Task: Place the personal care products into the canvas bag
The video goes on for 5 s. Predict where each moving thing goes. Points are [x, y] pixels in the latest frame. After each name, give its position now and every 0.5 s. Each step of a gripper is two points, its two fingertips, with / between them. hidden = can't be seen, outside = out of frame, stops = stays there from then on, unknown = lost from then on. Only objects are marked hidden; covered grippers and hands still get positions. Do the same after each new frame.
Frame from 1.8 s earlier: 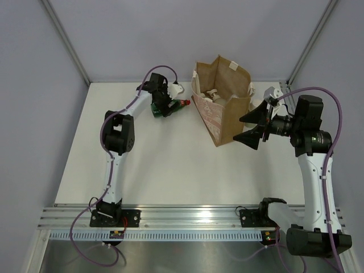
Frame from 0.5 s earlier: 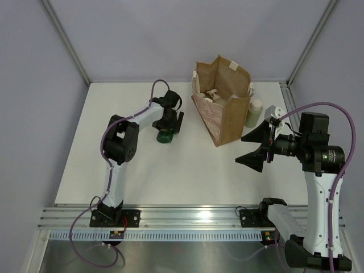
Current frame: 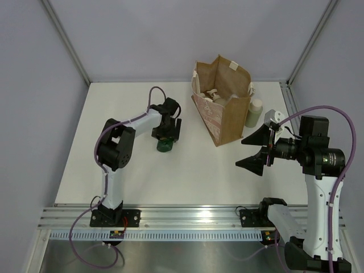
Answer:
green soap bottle with red cap: [167, 138] [178, 157] [180, 165] [183, 164] [187, 148] [195, 141] [202, 136] [205, 126] [214, 101] [227, 66] [219, 84]
robot's left gripper: [161, 140]/[175, 142] [181, 163]/[185, 163] [186, 178]/[190, 177] [185, 168]/[188, 168] [191, 157]/[194, 157] [204, 147]/[206, 148] [208, 140]/[209, 140] [208, 134]/[211, 136] [194, 120]/[205, 124] [150, 137]/[168, 142] [143, 151]/[160, 154]
robot's right gripper: [236, 162]/[241, 141] [234, 166]/[236, 148] [219, 175]/[219, 157] [206, 158]/[211, 145] [198, 140]/[204, 135] [195, 132]/[200, 128] [195, 128]/[196, 125] [196, 124]/[196, 121] [205, 97]/[207, 94] [221, 57]/[228, 56] [214, 97]/[226, 89]

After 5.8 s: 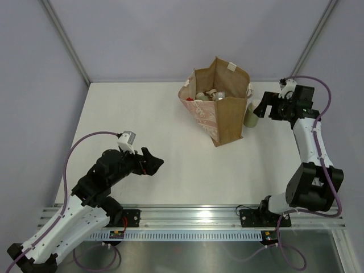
pale green bottle with white cap: [253, 113] [254, 112] [254, 111] [255, 110] [258, 115] [260, 120] [262, 116] [264, 105] [255, 86] [233, 80] [232, 97]
robot's left gripper: [147, 158]/[163, 160] [149, 159]/[164, 161] [150, 160]/[165, 161] [151, 161]/[166, 162] [152, 161]/[166, 162] [154, 164]/[167, 165] [156, 164]/[169, 166] [157, 165]/[169, 166] [158, 164]/[171, 166] [156, 165]/[169, 167] [156, 158]/[170, 161]
robot's right gripper: [254, 111]/[271, 113] [252, 107]/[267, 112] [247, 107]/[263, 112] [249, 103]/[263, 107] [257, 107]/[270, 112] [257, 113]/[268, 119] [265, 109]/[273, 116] [269, 96]/[275, 103] [257, 70]/[262, 77] [227, 74]/[237, 75] [229, 88]/[245, 82]

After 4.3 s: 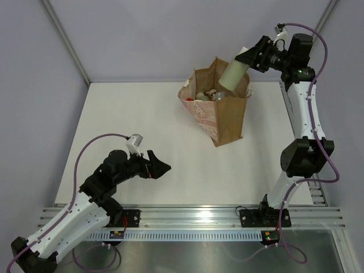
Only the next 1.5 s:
pale green bottle with white cap: [235, 70] [231, 95] [234, 100] [234, 100]
robot's left gripper: [157, 164]/[170, 166] [156, 164]/[170, 166] [152, 156]/[167, 161] [143, 156]/[160, 160]
robot's right gripper: [235, 58]/[243, 63] [225, 91]/[239, 87] [244, 85]/[265, 80] [261, 134]/[285, 132]

